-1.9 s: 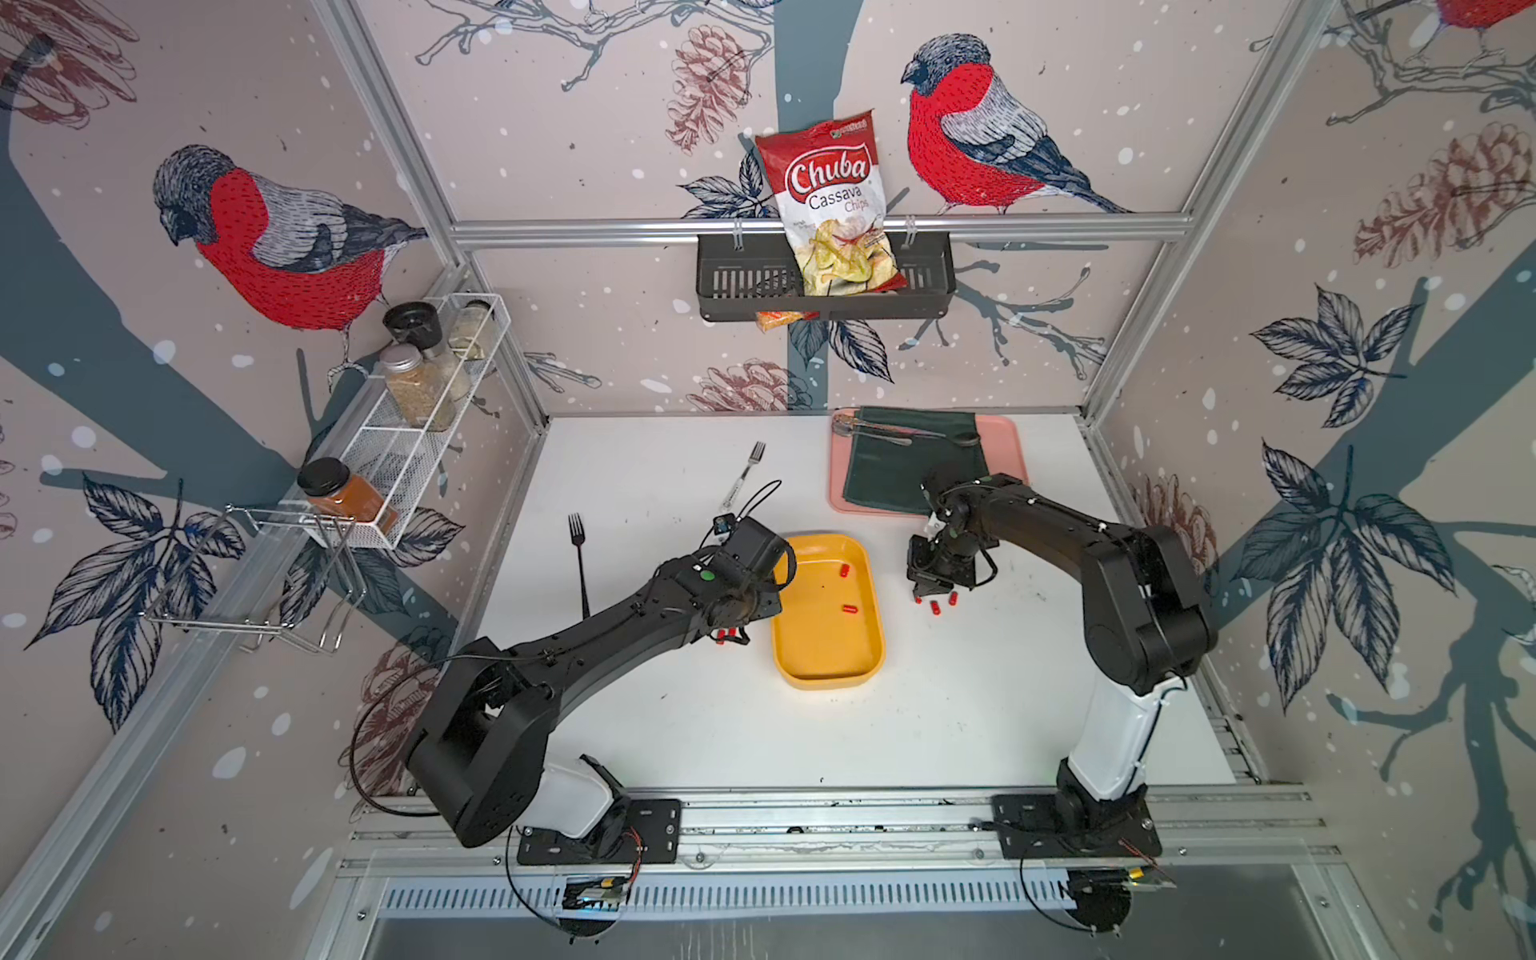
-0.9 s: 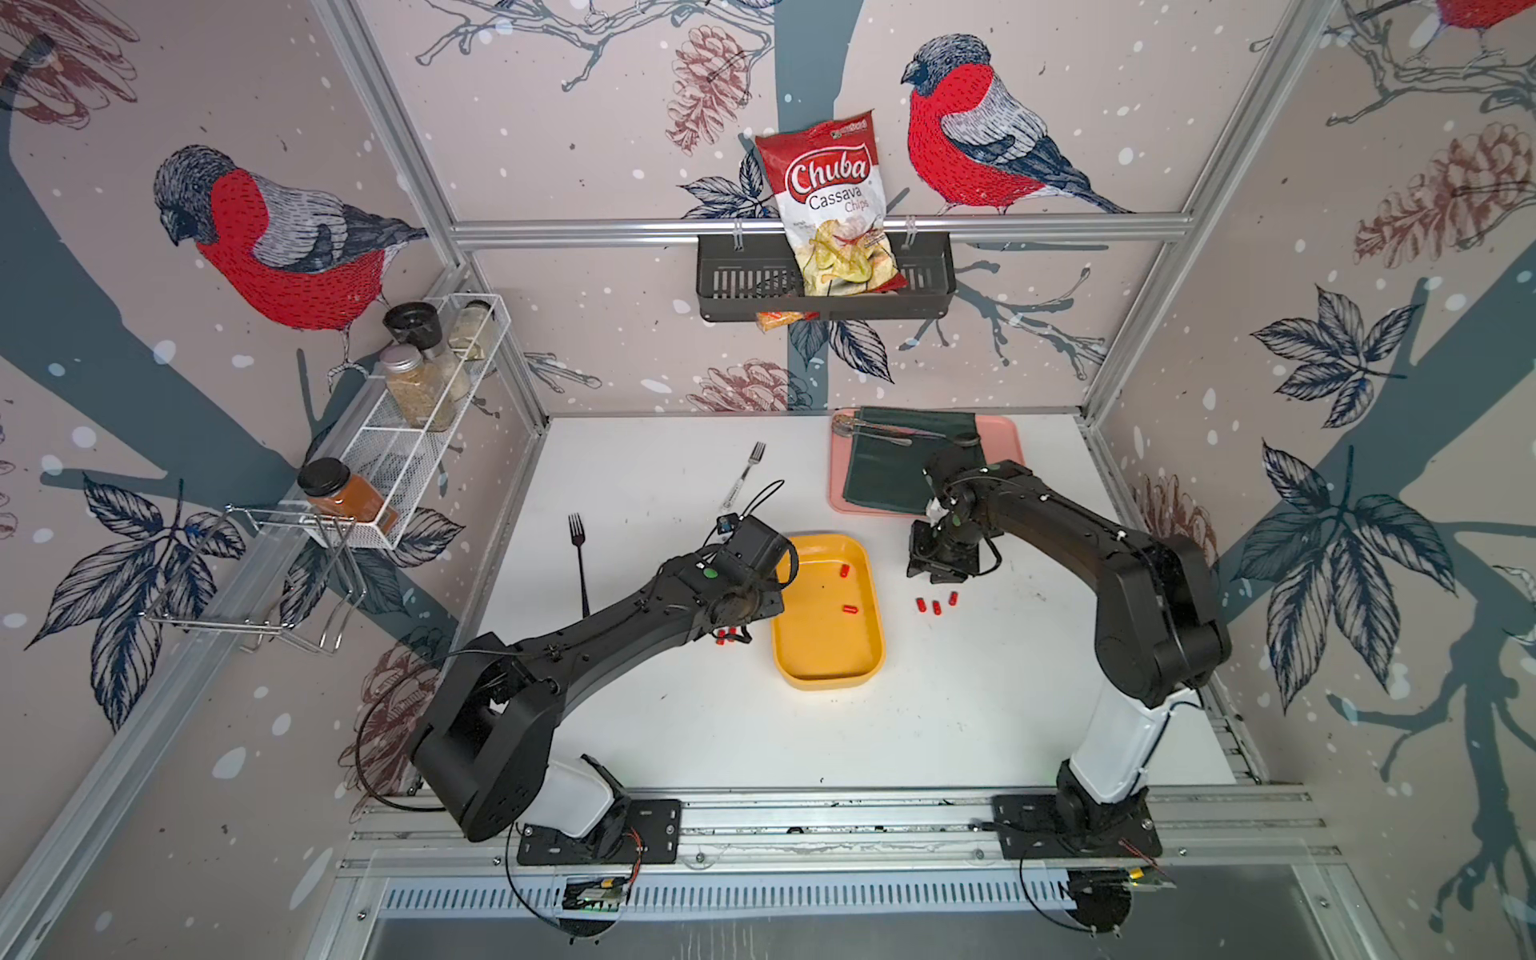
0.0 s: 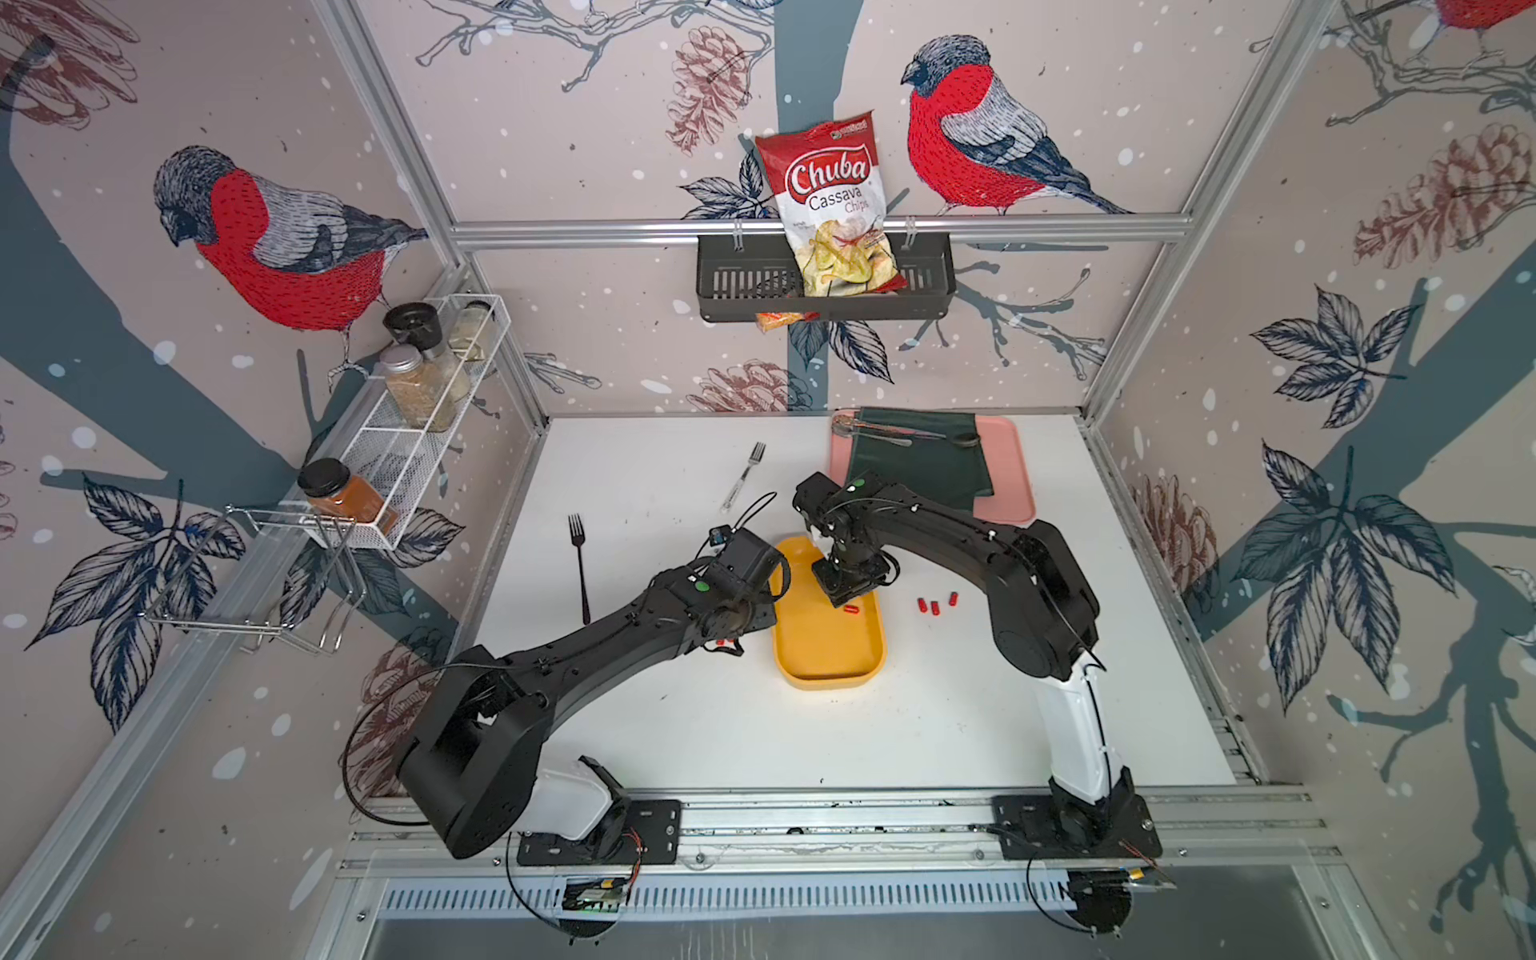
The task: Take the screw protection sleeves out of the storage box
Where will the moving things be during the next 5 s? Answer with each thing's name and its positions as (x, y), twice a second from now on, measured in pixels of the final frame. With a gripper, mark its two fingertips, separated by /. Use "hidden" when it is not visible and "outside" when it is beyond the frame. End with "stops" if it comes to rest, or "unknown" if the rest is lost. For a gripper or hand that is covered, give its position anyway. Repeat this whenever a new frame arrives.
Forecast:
red screw protection sleeve: (850, 610) (850, 610) (852, 606) (852, 580) (940, 587) (969, 597) (974, 602) stops
robot's left gripper: (741, 611)/(760, 606) (743, 609)/(761, 605) (743, 608)/(761, 604) (745, 606)/(763, 602) (745, 607)/(763, 603) (746, 608)/(764, 604) (747, 606)/(765, 602) (774, 571)/(796, 566) (835, 567)/(853, 565) (848, 564)/(858, 563) (851, 569)/(852, 569)
robot's right gripper: (833, 605)/(855, 594) (838, 614)/(855, 604) (850, 609)/(851, 608) (840, 581)/(842, 581) (949, 580)/(951, 581) (971, 602)/(973, 603) (970, 593)/(985, 601) (944, 556)/(962, 564) (899, 563)/(914, 570) stops

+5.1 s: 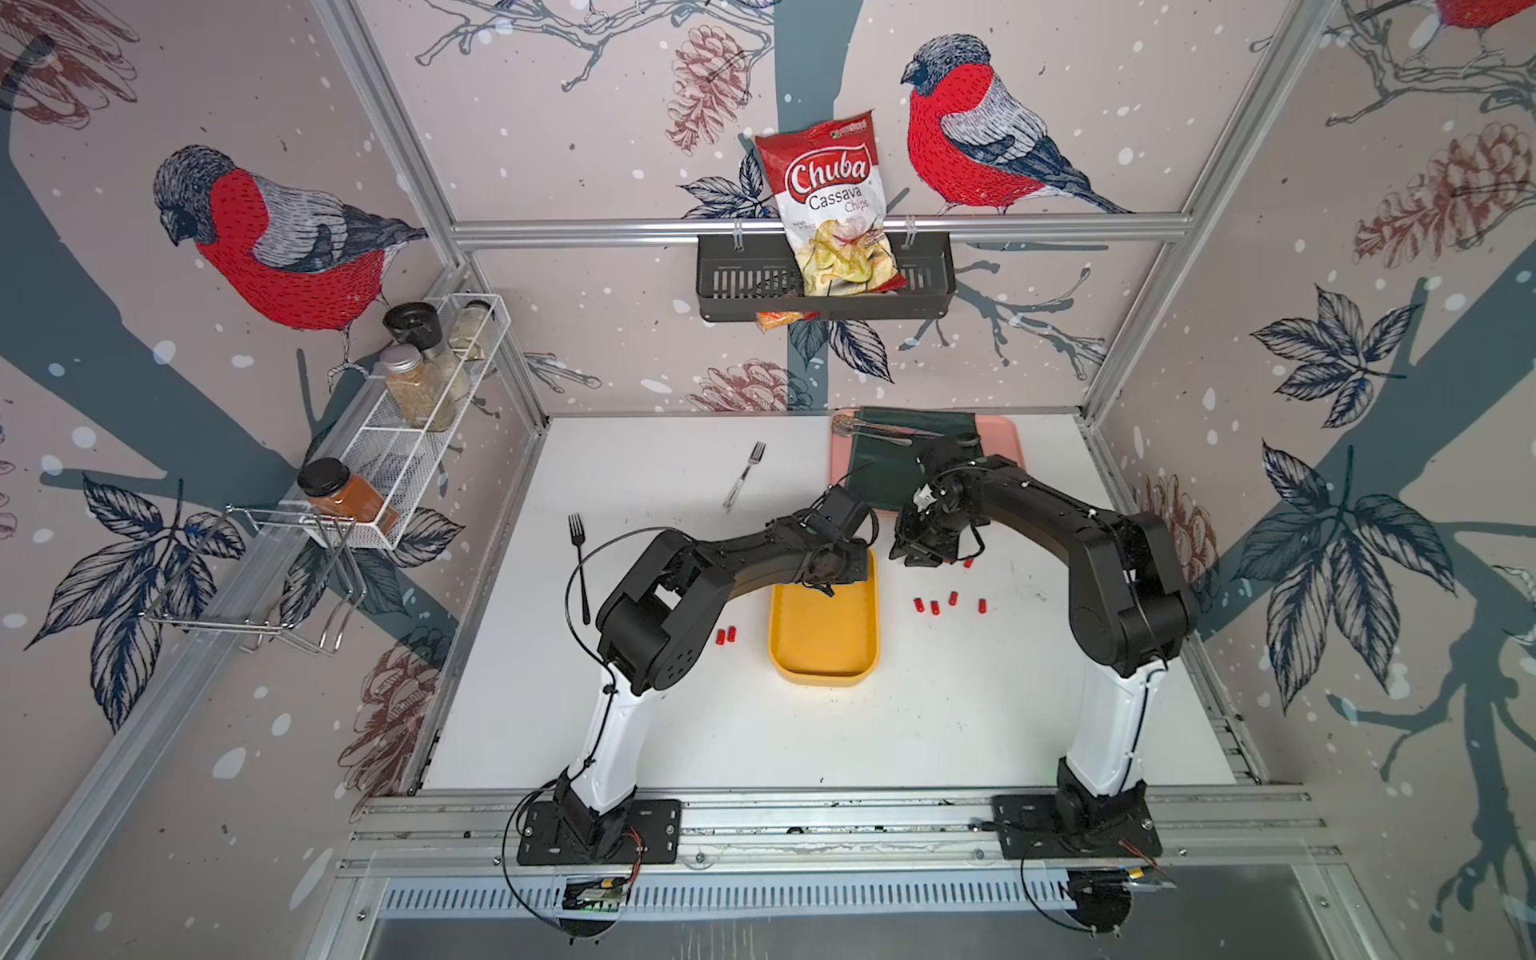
robot's left gripper: (852, 570)/(853, 570) (851, 549)/(852, 549) (746, 558)/(747, 558) (714, 600)/(715, 600) (716, 605)/(717, 605) (720, 603)/(722, 602) (718, 602)/(727, 599) (722, 591)/(731, 589) (713, 601)/(722, 601) (705, 617)/(714, 618) (708, 615)/(715, 616)

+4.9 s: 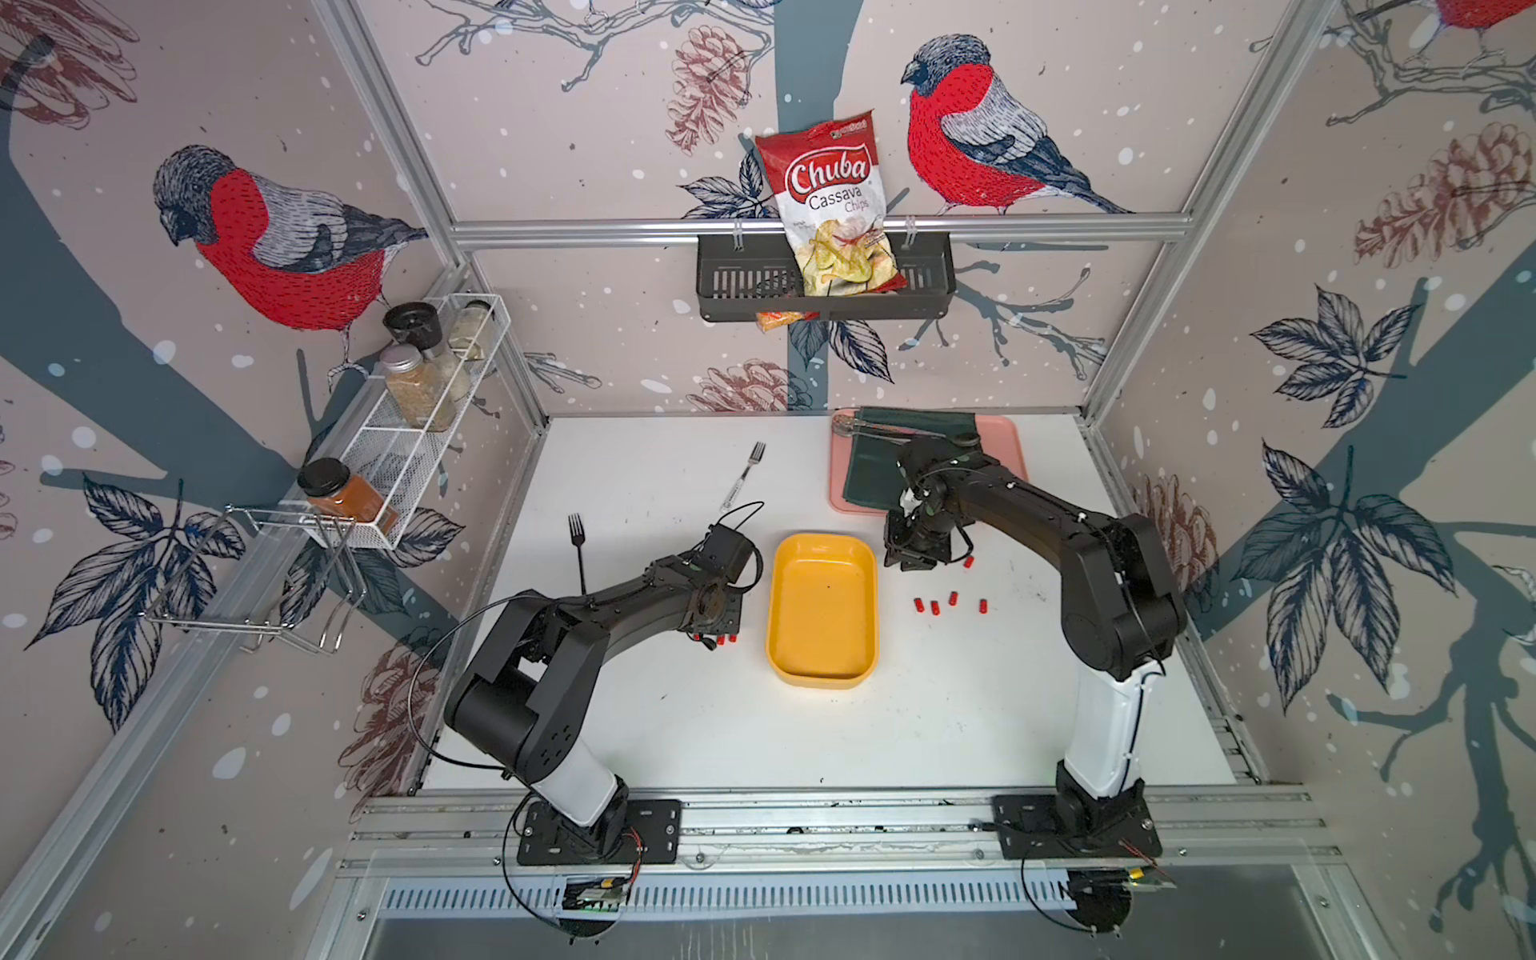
robot's left gripper: (707, 616)/(715, 617) (713, 613)/(714, 613) (720, 616)/(721, 616) (715, 617)/(716, 616) (721, 602)/(721, 601) (724, 606)/(728, 601) (732, 592)/(742, 581) (741, 584)/(762, 580) (738, 604)/(757, 607) (728, 609)/(746, 614) (735, 604)/(740, 606)

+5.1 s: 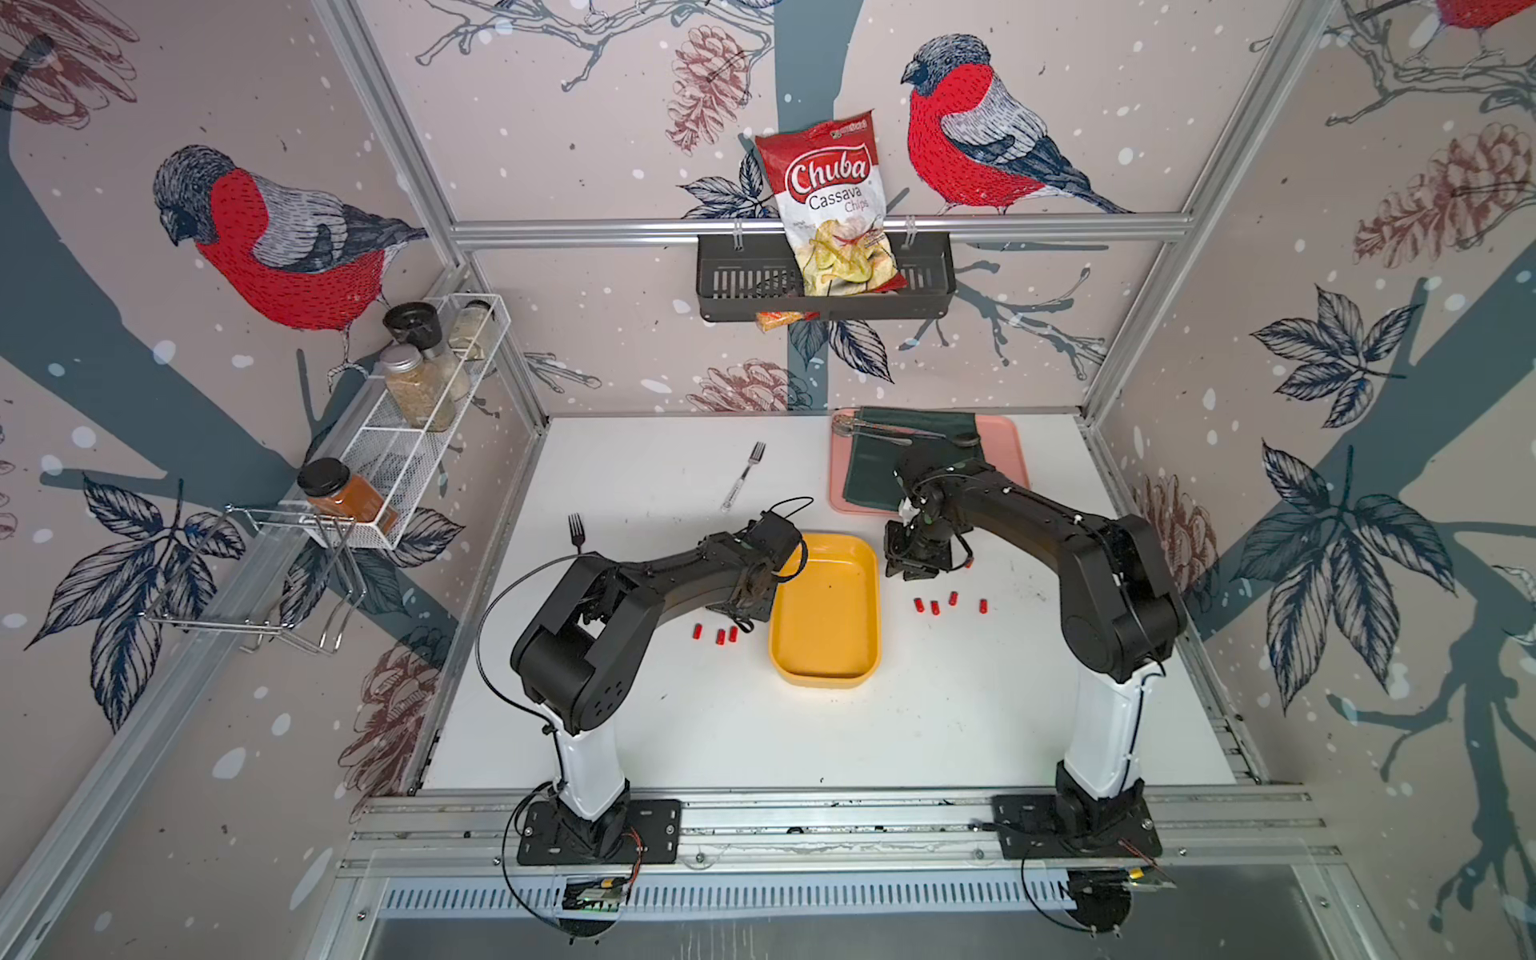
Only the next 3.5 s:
robot's left gripper: (737, 604)/(738, 604) (733, 598)/(733, 598) (726, 589)/(732, 589) (720, 565)/(738, 565) (558, 580)/(618, 546) (542, 609)/(601, 578) (565, 561)/(623, 542) (572, 551)/(630, 535)
robot's right gripper: (886, 574)/(903, 578) (887, 576)/(903, 579) (887, 576)/(903, 580) (889, 569)/(905, 573) (982, 524)/(1043, 538) (1044, 553)/(1105, 579) (1044, 536)/(1103, 559) (1041, 530)/(1100, 553)

